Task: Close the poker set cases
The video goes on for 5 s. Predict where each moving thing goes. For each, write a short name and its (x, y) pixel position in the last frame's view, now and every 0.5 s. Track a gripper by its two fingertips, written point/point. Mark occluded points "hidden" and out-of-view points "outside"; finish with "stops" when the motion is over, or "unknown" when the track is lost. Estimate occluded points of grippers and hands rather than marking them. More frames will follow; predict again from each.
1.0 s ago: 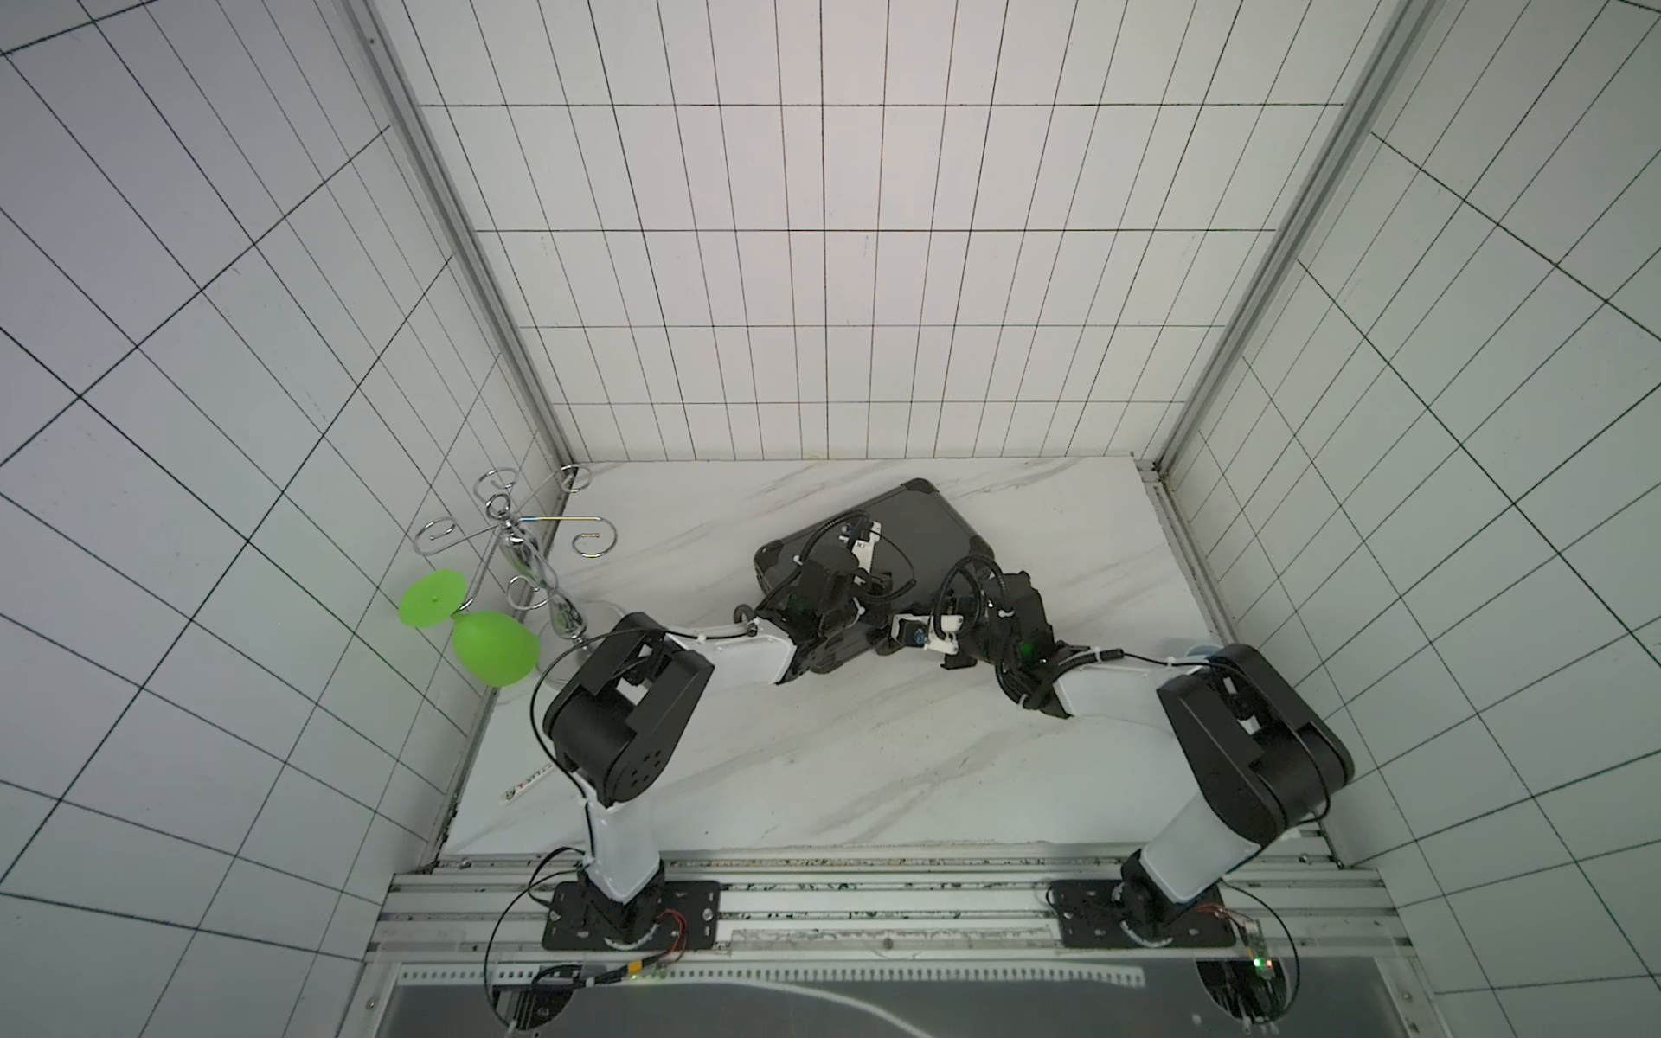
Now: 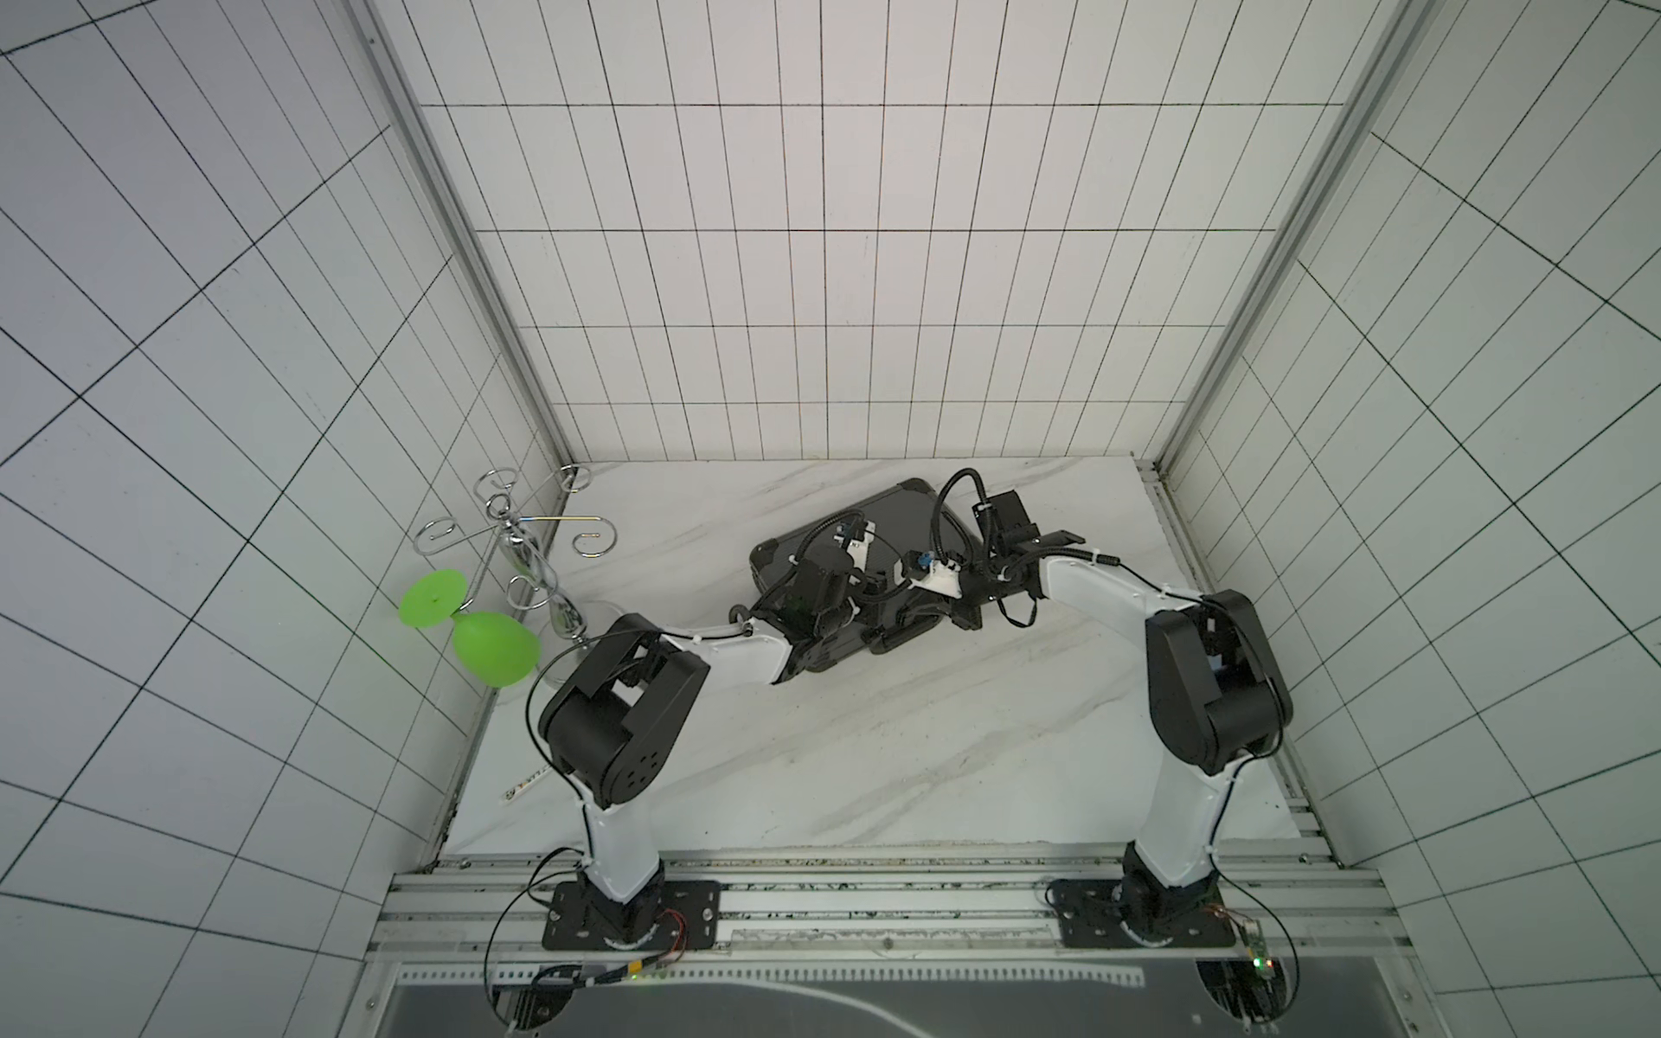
robot's left gripper: (883, 578)/(884, 579) (882, 578)/(883, 578) (880, 582)/(881, 583) (828, 592)/(870, 602) (764, 606)/(824, 601) (743, 605)/(798, 591) (765, 590)/(817, 576) (759, 571)/(809, 553) (748, 549)/(797, 533) (703, 529)/(764, 517) (630, 600)/(695, 584)
robot's right gripper: (908, 611)/(908, 607) (904, 606)/(905, 598) (910, 537)/(919, 522) (978, 530)/(996, 519) (974, 544)/(993, 538) (957, 521)/(971, 517) (955, 530)/(966, 527) (952, 531)/(963, 527) (923, 539)/(936, 533) (988, 515)/(1011, 508) (1066, 553)/(1094, 551)

